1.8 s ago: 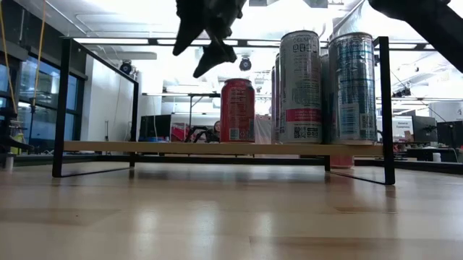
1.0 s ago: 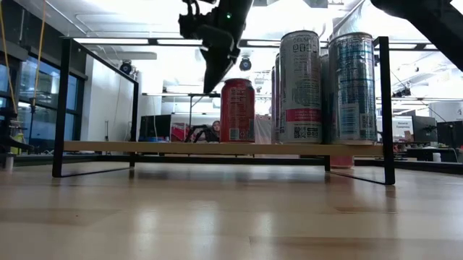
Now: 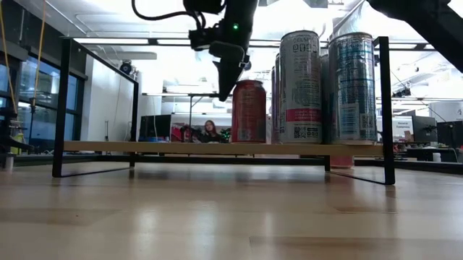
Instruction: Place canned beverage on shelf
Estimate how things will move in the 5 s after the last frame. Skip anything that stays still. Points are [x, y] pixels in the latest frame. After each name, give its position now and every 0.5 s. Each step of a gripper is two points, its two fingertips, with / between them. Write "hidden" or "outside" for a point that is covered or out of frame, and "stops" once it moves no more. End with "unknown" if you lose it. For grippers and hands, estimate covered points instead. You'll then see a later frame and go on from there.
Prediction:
robot's right gripper: [221, 100]/[221, 100] [224, 101]/[224, 101] [216, 40]/[216, 40] outside outside outside outside outside outside stops

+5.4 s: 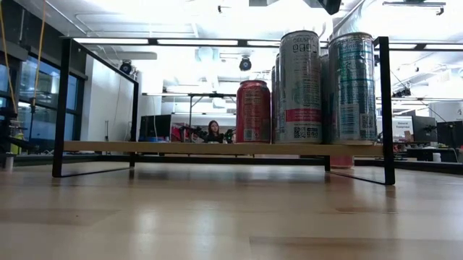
red Fanta can: hidden hidden hidden hidden [174, 19] [184, 62] [198, 84] [187, 97] [186, 100] stops
robot's left gripper: outside outside outside outside outside [189, 56]/[180, 54] [202, 76]/[191, 73] [196, 88]/[181, 88] [197, 92]/[179, 92] [197, 95]/[178, 95] [198, 68]/[179, 58]

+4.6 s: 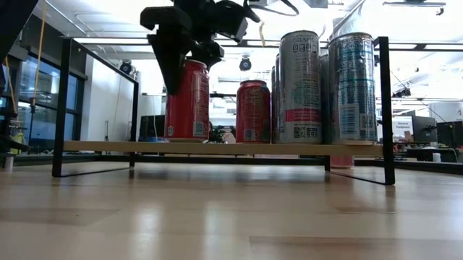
red Fanta can: [187, 102] [187, 102] [187, 102] [187, 102] [187, 102] [203, 102] [222, 103] [234, 103] stops
robot's left gripper: [197, 95]/[176, 93] [196, 60]/[178, 46] [162, 53]/[146, 34] [152, 92]/[129, 83] [145, 103]/[144, 103] [173, 98]/[173, 98] [205, 99]/[205, 99] [197, 109]/[197, 109] [205, 49]/[204, 45] [206, 62]/[205, 41] [206, 65]/[210, 50]

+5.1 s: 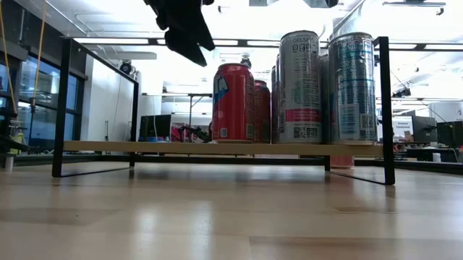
red Fanta can: [234, 103] [234, 103] [234, 103] [234, 103] [234, 104] [234, 105] [234, 105] [226, 75] [227, 90] [229, 95] [230, 96]
robot's left gripper: [206, 65]/[211, 50] [206, 65]/[210, 50] [205, 66]/[211, 50] [212, 91]/[226, 73] [222, 85]/[238, 73] [228, 102]/[248, 91] [233, 94]/[245, 88] [237, 56]/[226, 43] [239, 76]/[226, 72] [242, 78]/[231, 74] [243, 81]/[231, 77]
robot's right gripper: outside outside outside outside [284, 2]/[284, 3] [284, 3]/[284, 3] [284, 3]/[284, 3] [285, 4]/[285, 4] [283, 7]/[283, 7] [279, 15]/[279, 15] [279, 15]/[279, 15]

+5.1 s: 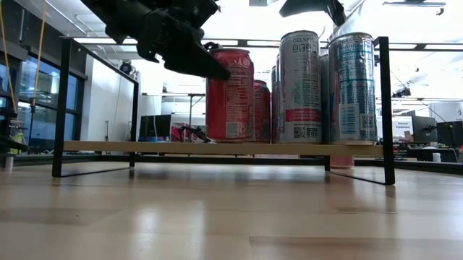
red Fanta can: [230, 96] [229, 97] [229, 97] [229, 97] [229, 97] [229, 97] [229, 97] [223, 95] [216, 92] [237, 80] [242, 94]
robot's left gripper: [243, 81]/[230, 77] [245, 82]/[230, 79] [238, 46]/[227, 34] [221, 10]/outside [213, 15]/outside [211, 55]/[242, 32] [214, 90]/[249, 83] [226, 94]/[245, 92] [219, 86]/[221, 86] [238, 78]/[238, 70] [245, 97]/[244, 95]
robot's right gripper: [279, 15]/[279, 15] [279, 15]/[279, 15] [279, 15]/[279, 15] [279, 16]/[279, 16] [279, 16]/[279, 16] [284, 24]/[284, 24] stops

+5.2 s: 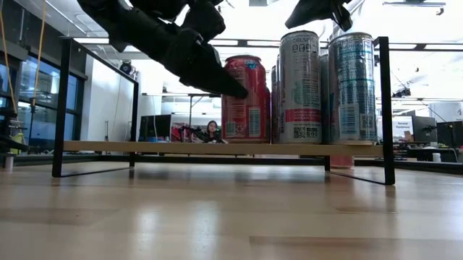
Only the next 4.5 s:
robot's left gripper: [245, 98]/[244, 96] [247, 96]/[245, 95] [254, 77]/[251, 76] [221, 17]/outside outside outside stops
robot's right gripper: [285, 26]/[285, 26] [285, 26]/[285, 26] [285, 26]/[285, 26] [285, 26]/[285, 26] outside outside [229, 46]/[229, 46] [238, 53]/[238, 53] [241, 73]/[241, 73] [245, 77]/[245, 77]

